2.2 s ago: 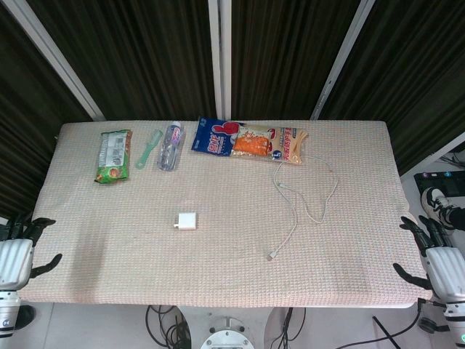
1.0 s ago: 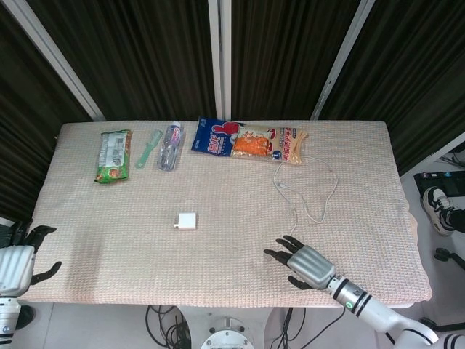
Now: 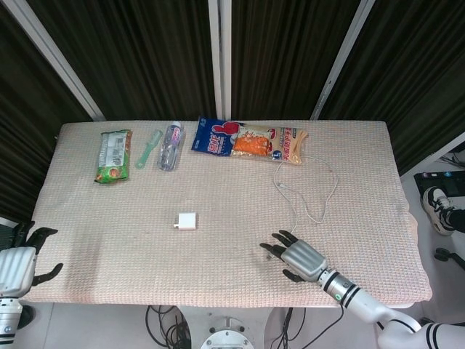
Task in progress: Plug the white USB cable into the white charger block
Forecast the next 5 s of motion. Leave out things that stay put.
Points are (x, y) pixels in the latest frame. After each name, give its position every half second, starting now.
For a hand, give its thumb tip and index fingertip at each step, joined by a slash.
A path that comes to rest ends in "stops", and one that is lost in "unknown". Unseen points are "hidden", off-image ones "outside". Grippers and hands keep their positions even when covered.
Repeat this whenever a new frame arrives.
white USB cable: (302, 200) (302, 200) (302, 200) (302, 200) (302, 200) (302, 200) (303, 199) (305, 195) (307, 190) stops
left robot hand: (62, 265)/(57, 231) (62, 264)/(57, 230) (62, 264)/(57, 231) (62, 265)/(57, 231) (62, 265)/(57, 232) (62, 265)/(57, 232) (62, 265)/(57, 232) (78, 253)/(78, 220) (122, 238)/(131, 208) (166, 234)/(179, 209) (178, 233)/(189, 210)
right robot hand: (283, 271)/(260, 245) (281, 260)/(268, 244) (277, 254)/(269, 245) (274, 256)/(266, 246) (274, 256)/(265, 246) (274, 256)/(264, 246) (275, 254)/(266, 244) (281, 244)/(274, 234) (293, 223)/(290, 216) (305, 210)/(302, 203) (310, 211)/(307, 204)

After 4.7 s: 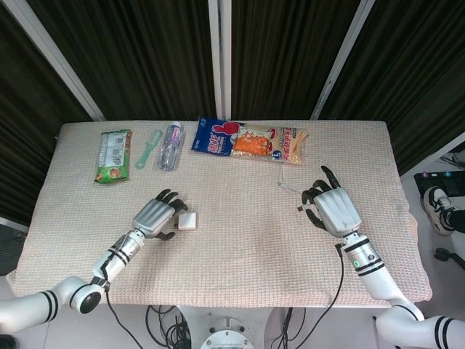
white charger block: (187, 221) (187, 221) (186, 224) (186, 224) (184, 217) (188, 207) (195, 200) (201, 201) (203, 201) stops
white USB cable: (310, 188) (310, 188) (311, 188) (311, 188) (309, 188) (300, 188) (290, 188) (287, 187) stops
left robot hand: (174, 233)/(187, 209) (181, 232)/(191, 210) (183, 234)/(192, 214) (182, 232)/(190, 214) (181, 227)/(186, 208) (187, 217)/(187, 197) (194, 212)/(193, 191) (199, 212)/(198, 191) (202, 214)/(201, 192) stops
right robot hand: (307, 210)/(304, 204) (312, 211)/(310, 204) (315, 211)/(313, 205) (315, 212)/(313, 206) (301, 213)/(298, 207) (263, 210)/(260, 204) (232, 204)/(229, 198) (222, 200)/(220, 193) (221, 201)/(218, 194) stops

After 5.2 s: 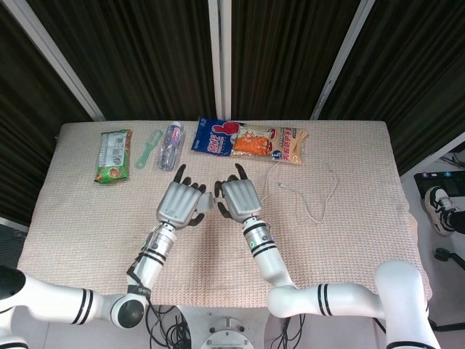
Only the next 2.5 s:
white charger block: (204, 203) (206, 203) (207, 204) (205, 204) (185, 205) (173, 208)
left robot hand: (203, 214)/(203, 193) (205, 216)/(205, 193) (206, 216)/(206, 194) (204, 215)/(203, 194) (185, 215)/(182, 196) (156, 213)/(153, 184)
right robot hand: (219, 203)/(217, 197) (219, 204)/(217, 198) (220, 205)/(217, 199) (228, 210)/(222, 183) (262, 212)/(255, 163) (310, 215)/(309, 163)

